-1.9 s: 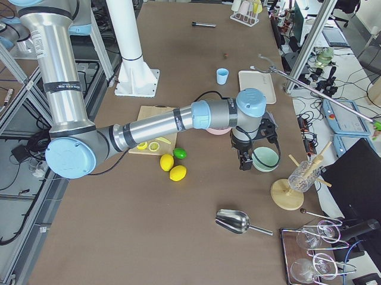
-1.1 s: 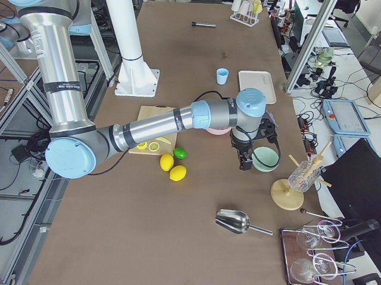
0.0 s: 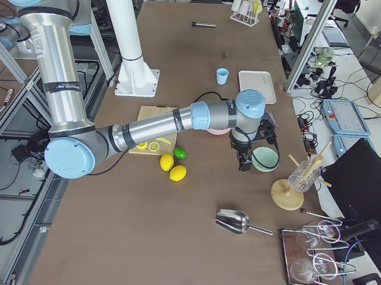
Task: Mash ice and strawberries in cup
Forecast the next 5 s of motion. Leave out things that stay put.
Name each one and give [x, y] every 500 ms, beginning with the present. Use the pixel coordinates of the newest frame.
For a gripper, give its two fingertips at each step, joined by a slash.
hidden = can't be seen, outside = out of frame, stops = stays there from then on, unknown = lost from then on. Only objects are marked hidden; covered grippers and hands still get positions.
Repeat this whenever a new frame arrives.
robot's right gripper: [234, 150]/[241, 169] [234, 146]/[242, 165] [234, 122]/[241, 138] [226, 104]/[230, 117] [221, 106]/[225, 117] [222, 110]/[226, 119] [224, 112]/[227, 120] [221, 112]/[225, 120] [219, 115]/[222, 123] stops

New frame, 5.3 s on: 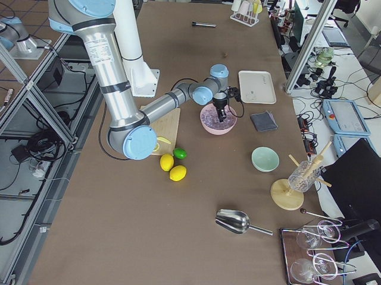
clear ice cube: [223, 121] [223, 121] [223, 121] [223, 121] [223, 120] [223, 120] [223, 119] [223, 104] [224, 86] [224, 68] [224, 70]
robot's right gripper: [220, 118]/[221, 121] [222, 118]/[222, 119] [223, 117]/[224, 120] [221, 114]/[223, 122] [219, 116]/[221, 124] [219, 119]/[220, 123] [220, 117]/[221, 120] [223, 104]/[224, 107] [225, 78]/[226, 82] [224, 65]/[225, 68] [223, 66]/[224, 69]

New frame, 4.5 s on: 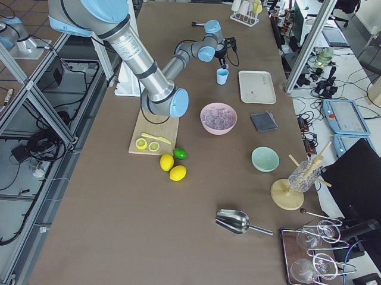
clear ice cube: [218, 124] [218, 124] [218, 124] [218, 124] [218, 124] [218, 124] [218, 124] [218, 124] [217, 124] [220, 115] [223, 98]
robot's right gripper: [224, 65]/[225, 68] [223, 66]/[224, 69] [222, 65]/[224, 74] [223, 79]/[226, 90] [222, 105]/[227, 115] [218, 116]/[222, 125] [214, 120]/[218, 126] [214, 123]/[217, 127] [215, 124]/[217, 126] [218, 119]/[219, 121] [222, 90]/[224, 93]

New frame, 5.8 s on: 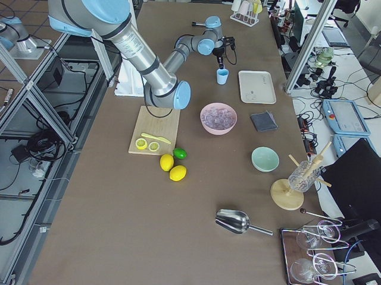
robot's right gripper: [221, 66]/[222, 69] [220, 67]/[221, 71] [220, 74]/[222, 83] [225, 96]/[227, 105] [225, 107]/[227, 115] [223, 115]/[225, 121] [224, 117]/[226, 122] [225, 119]/[227, 123] [226, 121]/[227, 125] [226, 122]/[227, 125] [227, 117]/[228, 119]

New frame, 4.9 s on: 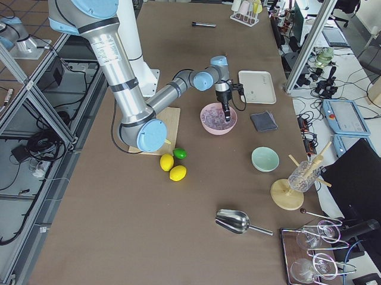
clear ice cube: [228, 121] [229, 105] [226, 91] [224, 79] [221, 68] hidden hidden hidden hidden hidden hidden
robot's left gripper: outside outside outside outside outside outside outside outside/[238, 1] [240, 11]/[240, 16] [233, 31]/[232, 36] [230, 33]/[229, 39]
robot's right gripper: [227, 119]/[228, 121] [228, 102]/[229, 105] [228, 73]/[229, 75] [225, 67]/[226, 69] [221, 66]/[222, 69] [224, 62]/[226, 73] [230, 72]/[232, 83] [241, 85]/[247, 98] [242, 114]/[249, 129] [226, 160]/[232, 180] [219, 172]/[224, 193]

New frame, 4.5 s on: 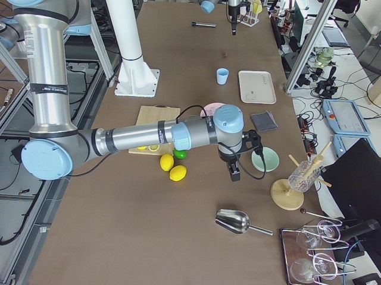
red strawberry: [225, 55] [225, 55] [225, 55] [225, 55] [225, 55] [225, 55] [227, 54] [230, 53] [234, 51] [230, 57] [224, 65]
robot's left gripper: [233, 30]/[233, 36] [230, 33]/[229, 39] [226, 34]/[225, 40] [228, 42]/[226, 48] [228, 48]/[226, 54] [225, 52]/[224, 57] [225, 55]/[224, 57] [227, 53]/[227, 55] [236, 49]/[236, 51] [226, 59]/[227, 61] [222, 66]/[223, 68]
robot's right gripper: [227, 158]/[234, 178] [219, 172]/[224, 193] [218, 171]/[222, 192] [216, 172]/[221, 193] stops

